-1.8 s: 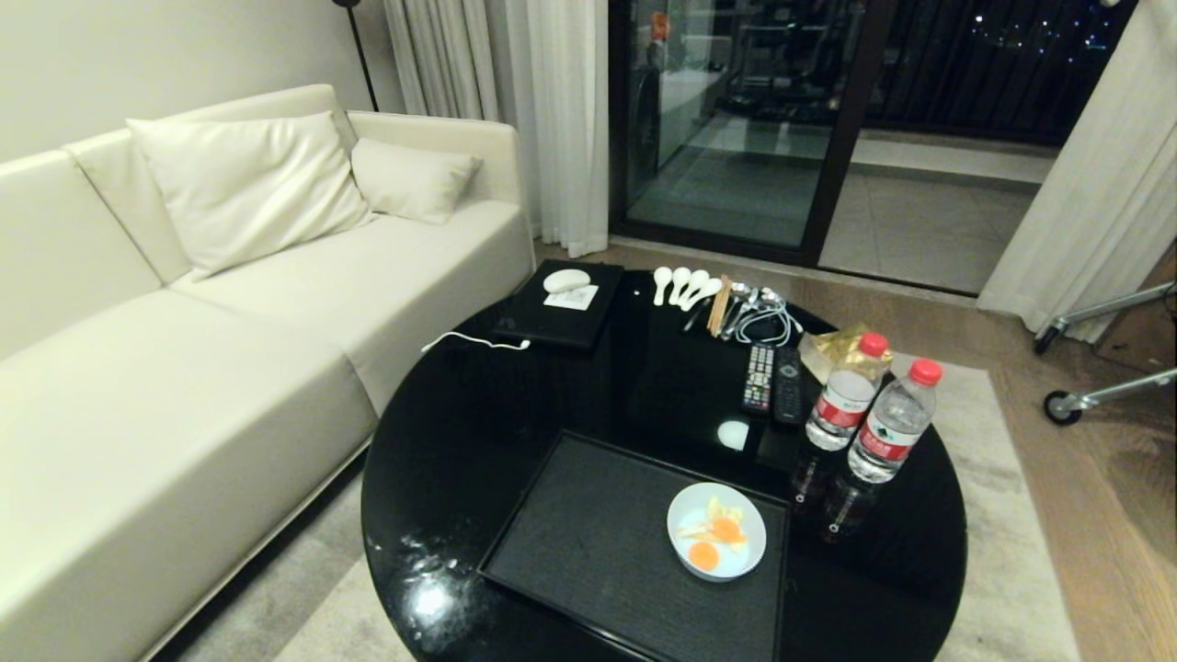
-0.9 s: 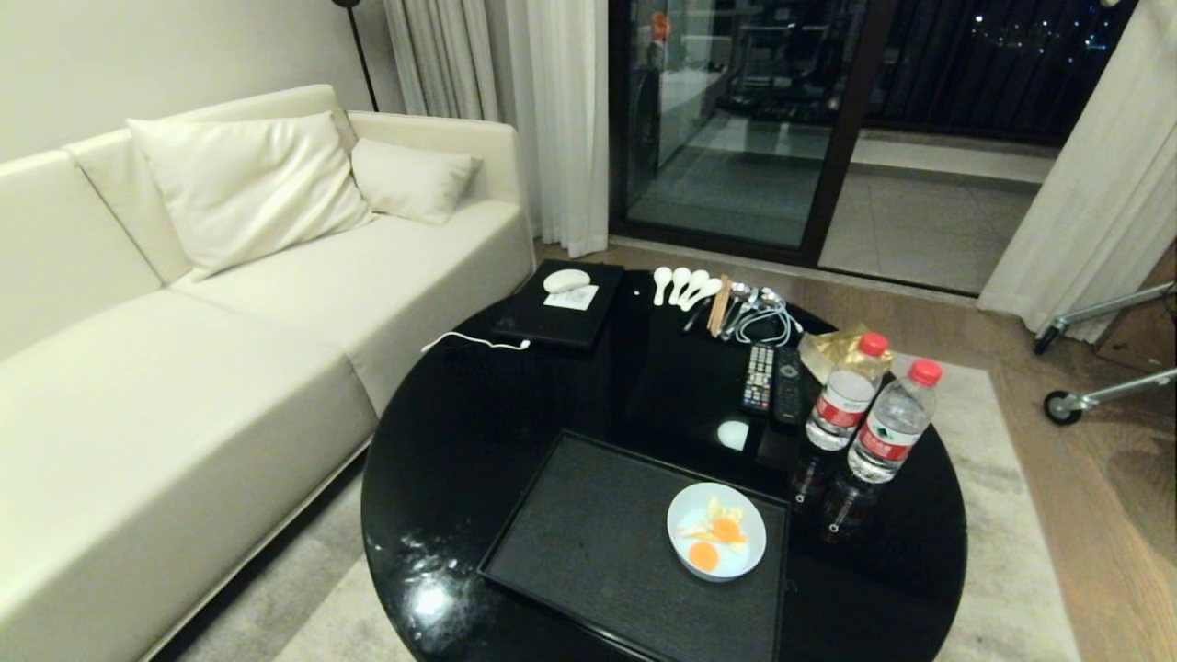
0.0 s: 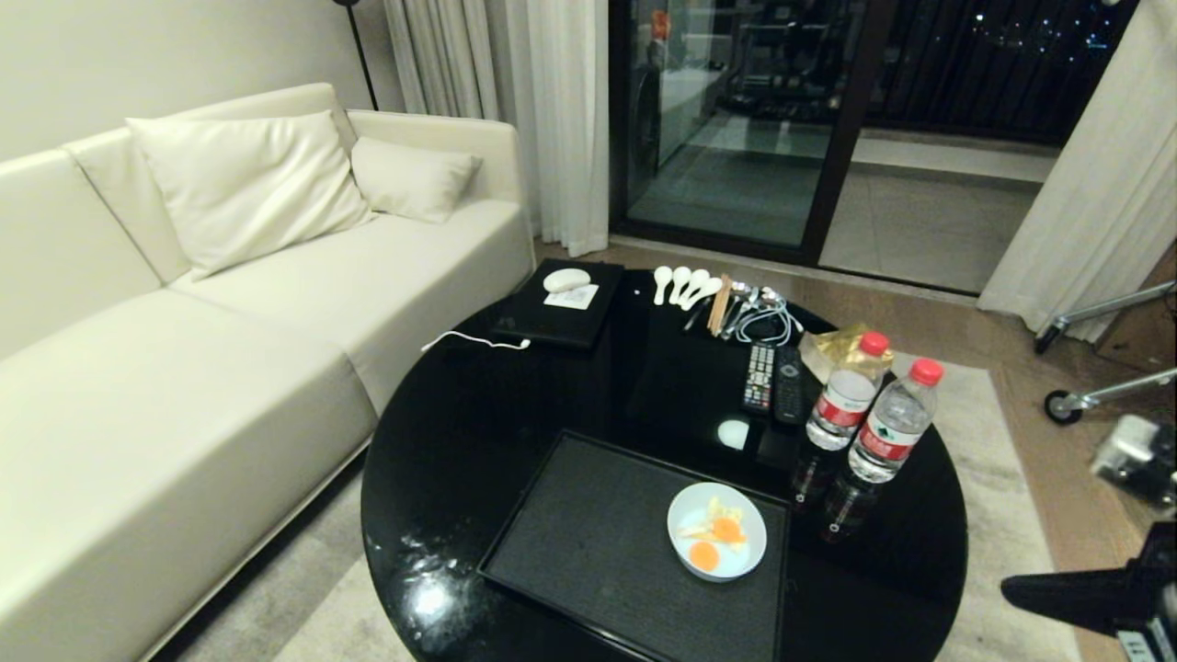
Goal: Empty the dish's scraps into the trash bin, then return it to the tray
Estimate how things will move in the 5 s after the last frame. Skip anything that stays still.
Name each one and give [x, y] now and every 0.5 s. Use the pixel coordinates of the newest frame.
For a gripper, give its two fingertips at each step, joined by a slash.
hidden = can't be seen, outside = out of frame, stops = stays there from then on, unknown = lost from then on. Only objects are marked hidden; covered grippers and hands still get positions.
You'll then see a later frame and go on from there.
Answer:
robot's right gripper: [998, 585]/[999, 584] [900, 555]/[901, 554] [783, 522]/[812, 507] [736, 523]/[796, 496] [715, 521]/[788, 504] [732, 529]/[810, 515] [721, 528]/[798, 519] [716, 517]/[791, 510] [719, 523]/[786, 518] [744, 523]/[762, 522] [754, 524]/[757, 523]

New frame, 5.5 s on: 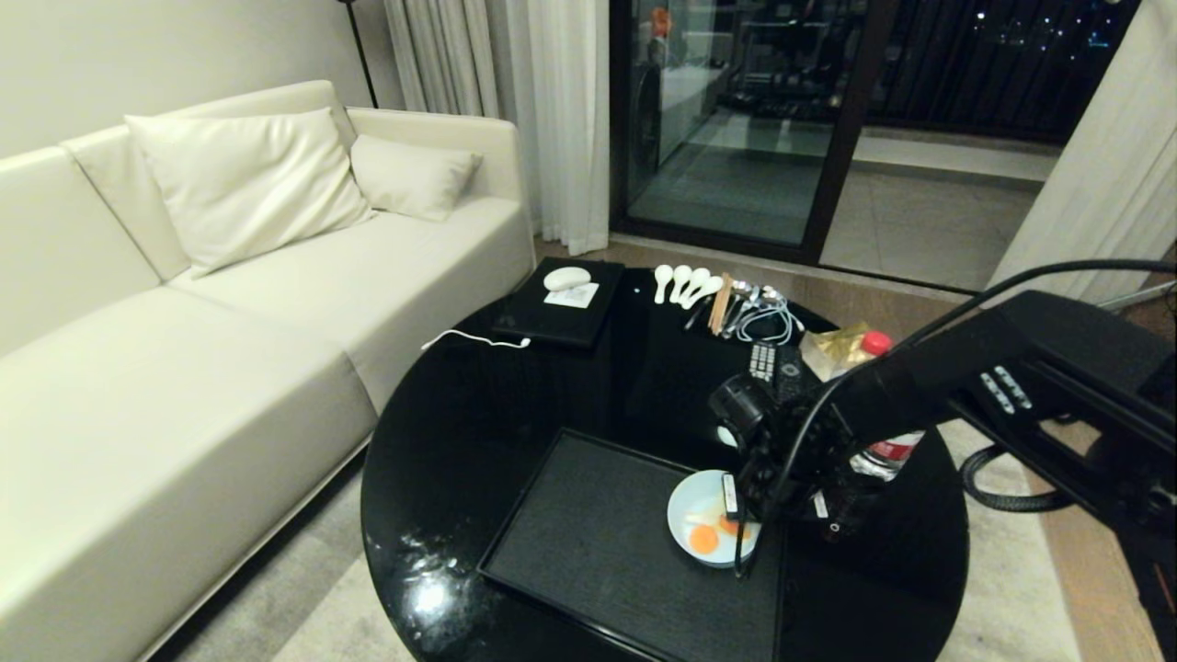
light blue bowl: [713, 517] [742, 523] [761, 511] [831, 496] [933, 546] [1005, 639] [1015, 652] stops
orange and pale vegetable scraps: [713, 522] [739, 529] [760, 517] [823, 501] [926, 552] [997, 644] hidden hidden hidden hidden hidden
robot's right gripper: [759, 516]/[762, 516] [786, 522]/[789, 523] [809, 517]/[812, 518] [879, 507]/[883, 509] [991, 566]/[995, 568] outside outside stops

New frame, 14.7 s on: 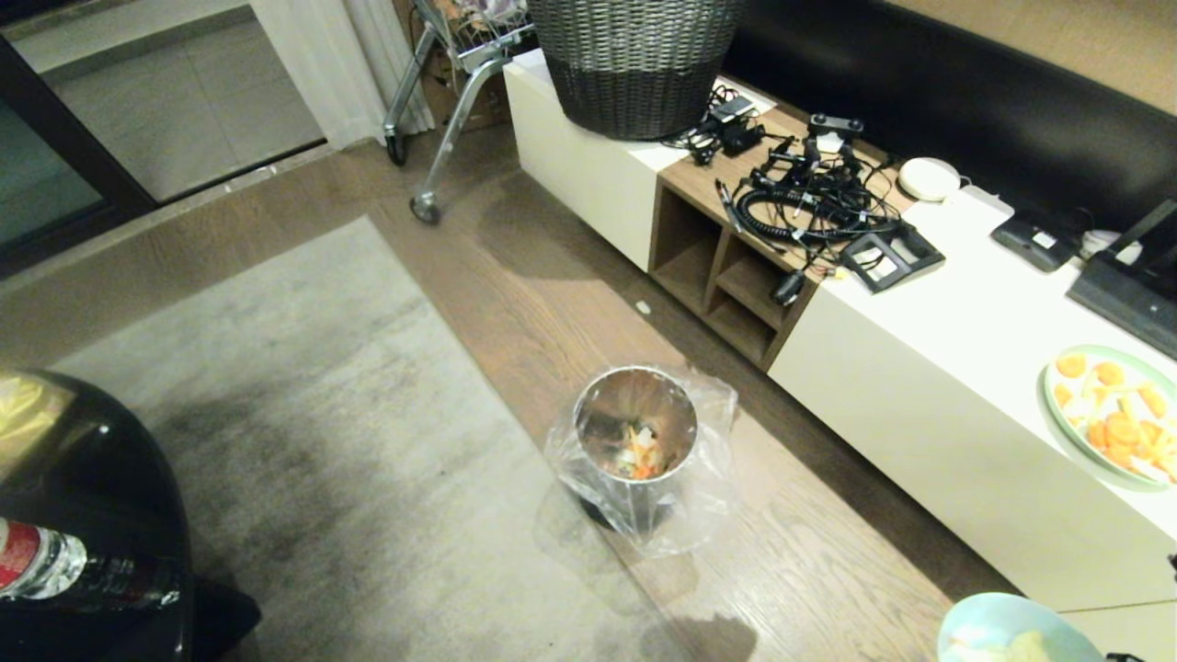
light blue bowl: [1021, 647] [999, 615] [984, 592] [913, 493] [844, 403] [790, 374] [737, 345] [693, 330] [672, 345] [659, 351] [668, 318]
orange and pale vegetable scraps: [1004, 653] [985, 623] [969, 596] [901, 494] [835, 402] [784, 371] [733, 339] [691, 324] [669, 341] [657, 349] [673, 321]
robot's right gripper: outside [1056, 658]/[1061, 660] [1037, 625]/[1042, 627] [987, 547]/[991, 549] [884, 413]/[888, 414] [813, 365]/[817, 366] [766, 329]/[769, 329] [738, 318]/[741, 318] [701, 318]/[704, 317] [692, 322]/[694, 320] [698, 273]/[700, 271]

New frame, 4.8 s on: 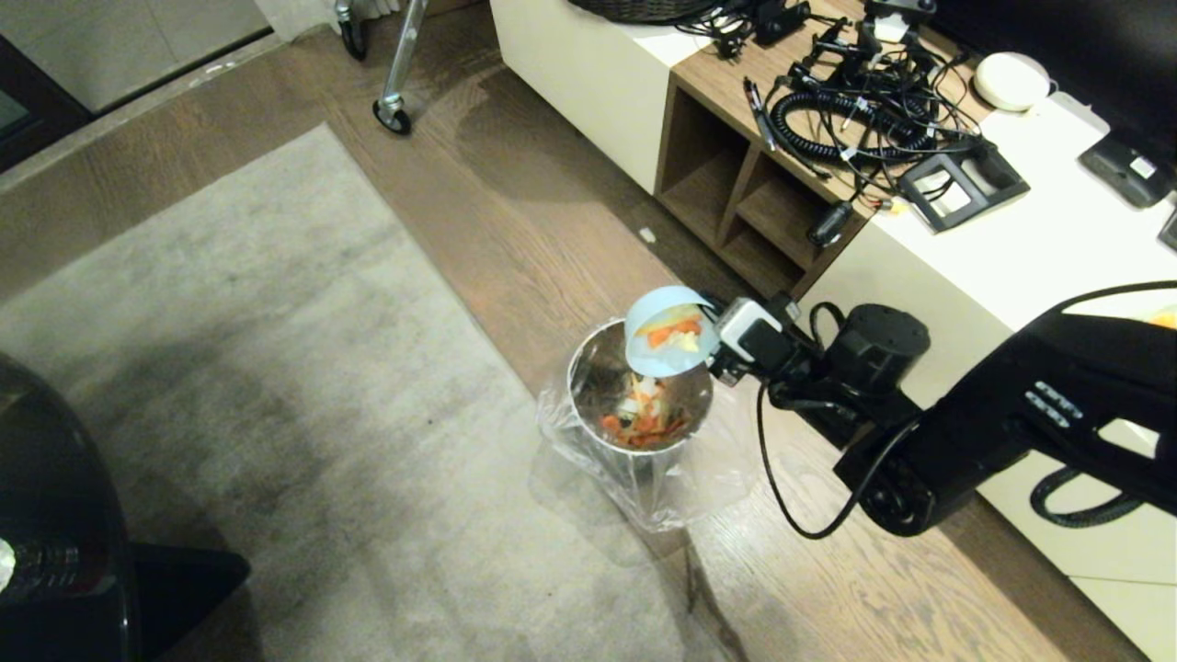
light blue bowl: [671, 333] [663, 297] [647, 279] [644, 254] [637, 229] [629, 205] [621, 186] [621, 180] [631, 169] [632, 149] [633, 130]
orange and pale vegetable scraps: [675, 331] [670, 307] [655, 296] [648, 270] [640, 250] [633, 230] [625, 215] [623, 218] [630, 244] [635, 318] [639, 393]
robot's right gripper: [700, 300]/[702, 297] [691, 261]/[693, 258] [673, 245]/[675, 243] [671, 220]/[673, 217] [670, 187]/[672, 185] [654, 167]/[656, 164] [656, 145]/[659, 142] [652, 135]/[655, 132] [675, 121]/[678, 117] [688, 97]/[691, 93] [682, 73]/[686, 68]

